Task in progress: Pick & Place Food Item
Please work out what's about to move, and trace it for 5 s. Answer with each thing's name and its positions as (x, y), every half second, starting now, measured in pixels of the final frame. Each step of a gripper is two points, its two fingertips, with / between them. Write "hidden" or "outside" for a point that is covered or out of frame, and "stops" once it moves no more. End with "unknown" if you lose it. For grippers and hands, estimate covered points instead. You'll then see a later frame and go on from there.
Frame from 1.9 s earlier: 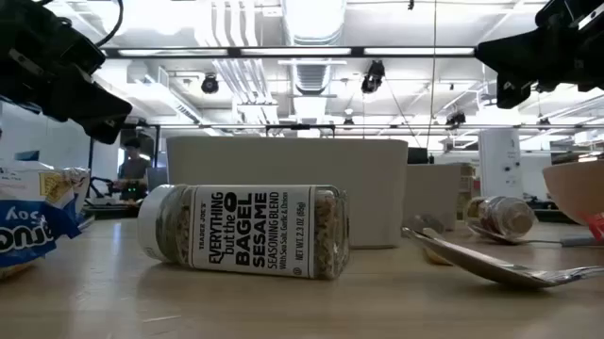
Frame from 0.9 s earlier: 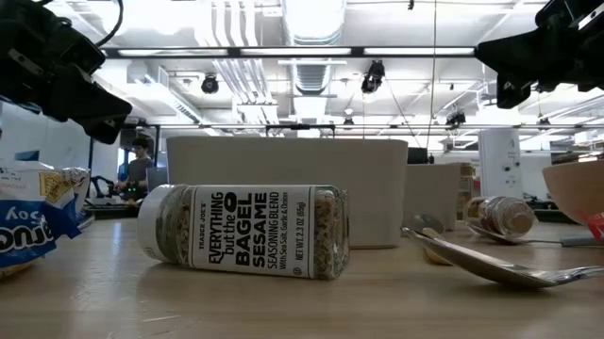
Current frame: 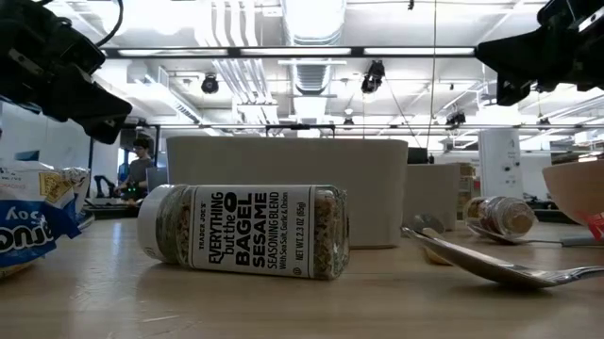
robot's left gripper: (129, 111)/(129, 111) (129, 112)/(129, 111) (153, 66)/(153, 66) (163, 33)/(163, 33) outside outside outside outside stops
robot's right gripper: (476, 50)/(474, 52) (476, 50)/(474, 51) (477, 18)/(475, 21) outside outside outside outside outside/(445, 1) outside/(446, 13) (439, 1)/(452, 26) (437, 67)/(464, 78)

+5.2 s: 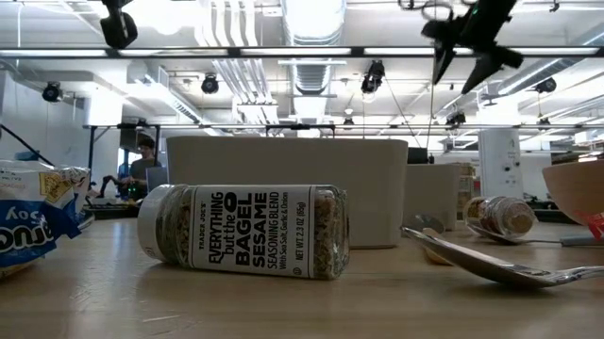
glass spice jar: (462, 191) (462, 191) (463, 191) (463, 190) (463, 189) (443, 145) (420, 121) (413, 137) (413, 159) (413, 181) (415, 182)
robot's left gripper: outside outside outside outside outside outside (169, 9)/(169, 9) (168, 11)/(168, 11) (165, 18)/(165, 18) stops
robot's right gripper: (432, 87)/(459, 96) (430, 130)/(456, 133) (439, 161)/(463, 160) (442, 175)/(467, 175) (447, 176)/(468, 175) (433, 127)/(451, 131) (417, 92)/(423, 102) (407, 128)/(404, 132) (405, 161)/(399, 160) (410, 168)/(407, 169) (417, 170)/(413, 171)

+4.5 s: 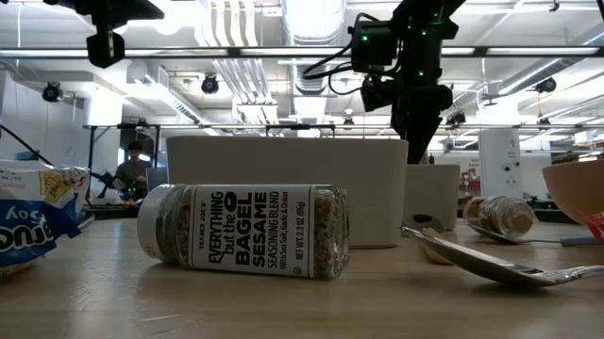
robot's left gripper: (165, 18)/(165, 18) (165, 18)/(165, 18) (165, 18)/(165, 18) (165, 18)/(165, 18) (165, 18)/(165, 18) (166, 20)/(166, 20) (171, 26)/(171, 26) (171, 27)/(171, 27) (170, 28)/(170, 28) (167, 35)/(167, 34) (167, 35)/(167, 34)
robot's right gripper: (410, 168)/(407, 169) (417, 170)/(413, 171) (426, 175)/(422, 176) (416, 150)/(417, 153) (414, 110)/(428, 115) (442, 159)/(466, 160) (445, 197)/(465, 194) (443, 202)/(455, 201) (446, 184)/(454, 184) (460, 208)/(464, 208) (450, 209)/(457, 208)

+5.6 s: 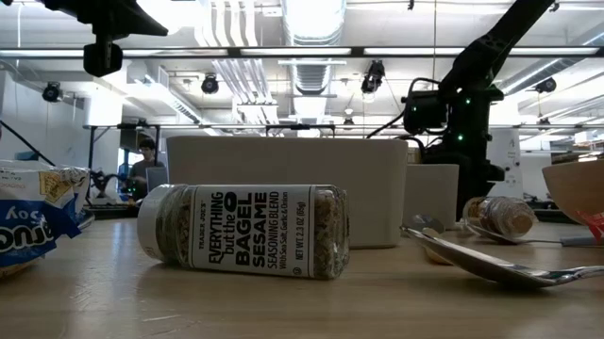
spoon with orange handle: hidden hidden hidden hidden hidden hidden hidden hidden hidden (461, 169) (437, 110)
robot's left gripper: (167, 35)/(167, 35) (167, 35)/(167, 35) (167, 35)/(167, 34) (167, 35)/(167, 34) (167, 35)/(167, 35) (167, 35)/(167, 35) (167, 35)/(167, 35) (167, 35)/(167, 35) (167, 35)/(167, 35) (168, 35)/(168, 35) (186, 63)/(186, 63)
robot's right gripper: (457, 226)/(468, 225) (463, 226)/(464, 226) (457, 226)/(469, 226) (451, 224)/(457, 224) (449, 232)/(455, 232) (448, 233)/(450, 233) (452, 232)/(452, 232) (460, 222)/(460, 222) (457, 212)/(457, 212) (447, 168)/(447, 168) (420, 100)/(421, 100)

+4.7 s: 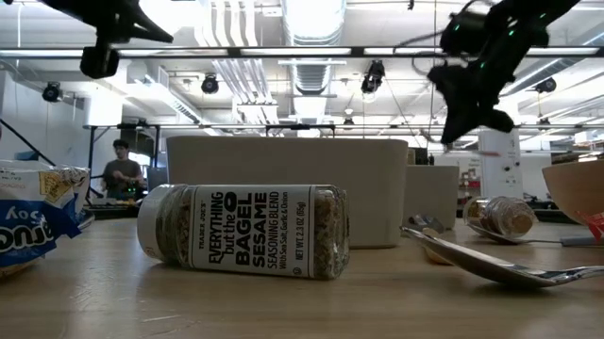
spoon with orange handle: (457, 146) (424, 87) (389, 59) (353, 31) (322, 26) (295, 57) (275, 104) hidden hidden hidden hidden
robot's left gripper: (174, 44)/(174, 44) (197, 64)/(197, 64) (197, 58)/(197, 58) (186, 49)/(186, 49) (155, 39)/(155, 39) (136, 35)/(136, 35) (121, 38)/(121, 38) stops
robot's right gripper: (442, 141)/(442, 141) (407, 79)/(407, 79) (370, 19)/(370, 19) (332, 7)/(332, 7) (303, 17)/(303, 17) (263, 50)/(263, 50) (254, 101)/(254, 101) (267, 157)/(267, 157) (269, 196)/(269, 196) (279, 218)/(279, 218) (271, 217)/(271, 217)

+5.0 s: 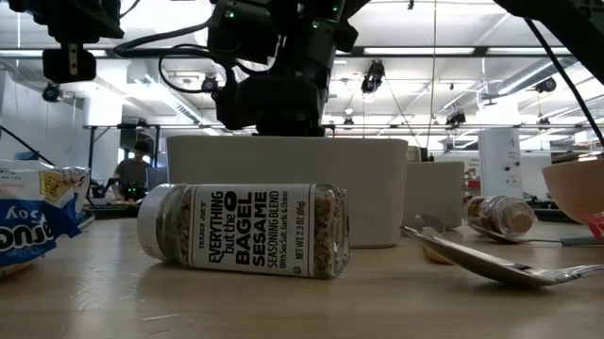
robot's left gripper: (121, 38)/(121, 38) (121, 38)/(121, 38) (121, 38)/(121, 38) (121, 38)/(121, 38) (121, 38)/(121, 38) (129, 51)/(129, 51) (157, 82)/(157, 82) (186, 103)/(186, 103) (205, 123)/(205, 123) (204, 129)/(204, 129) (200, 129)/(200, 129)
robot's right gripper: (271, 217)/(271, 217) (270, 218)/(270, 218) (268, 217)/(273, 219) (263, 202)/(273, 207) (300, 99)/(314, 111) (365, 77)/(380, 84) (388, 57)/(404, 63) (429, 59)/(444, 64) (461, 70)/(475, 77) (470, 83)/(483, 90) (471, 81)/(482, 88)

